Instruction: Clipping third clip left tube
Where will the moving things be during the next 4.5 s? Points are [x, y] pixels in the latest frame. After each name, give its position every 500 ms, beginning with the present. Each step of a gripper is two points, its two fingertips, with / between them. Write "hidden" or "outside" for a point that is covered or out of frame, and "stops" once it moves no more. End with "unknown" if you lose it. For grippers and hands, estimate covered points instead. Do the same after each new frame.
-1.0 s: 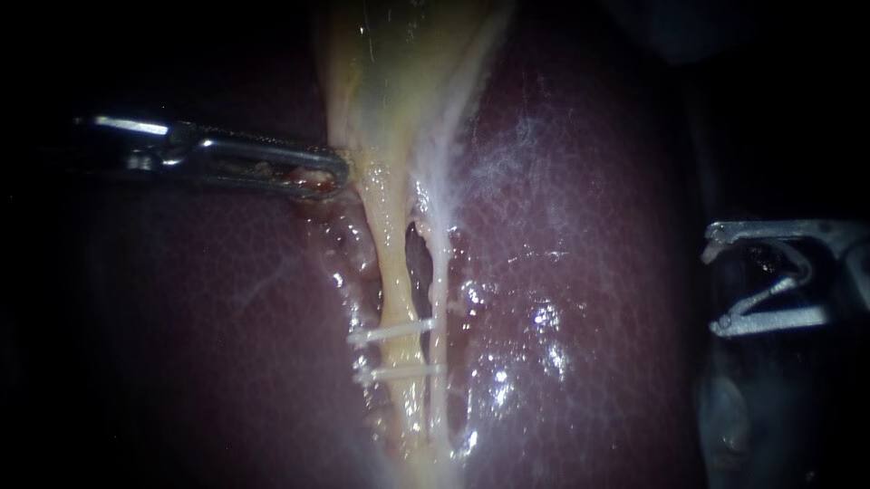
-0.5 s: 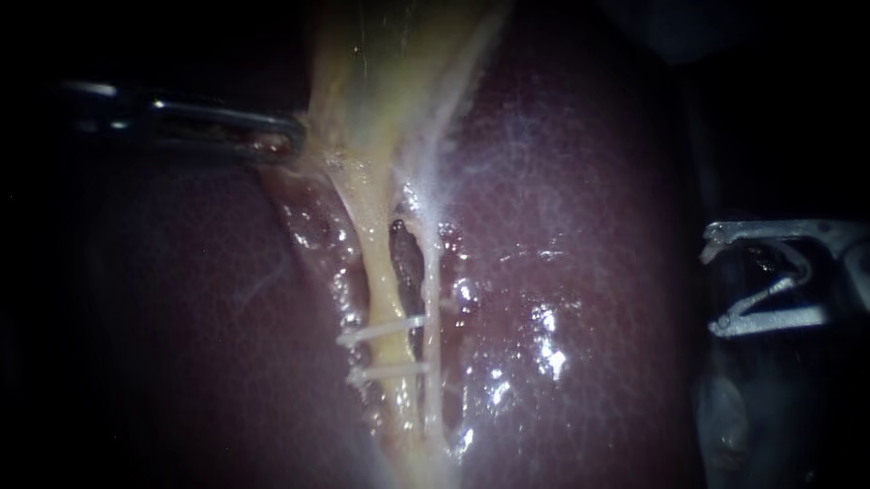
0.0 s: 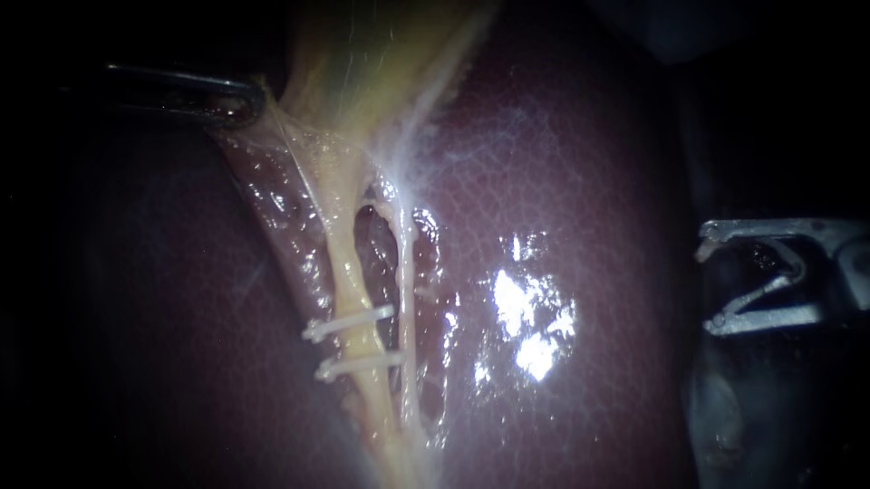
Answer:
white surgical clip: [752, 273] [691, 274] [608, 274] [519, 274] [480, 272] [442, 271] [403, 269] [367, 272] [355, 259] [342, 247]
left gripper: [264, 94]/[258, 111] [268, 98]/[262, 115] [270, 99]/[265, 117] [273, 101]/[268, 118] stops
right gripper: [701, 228]/[705, 327] [642, 227]/[640, 329] [560, 236]/[551, 331] [476, 242]/[462, 325] [440, 243]/[427, 318] [405, 244]/[391, 311] [368, 245]/[356, 305] [324, 246]/[319, 302] [304, 244]/[300, 282] [284, 242]/[281, 263]

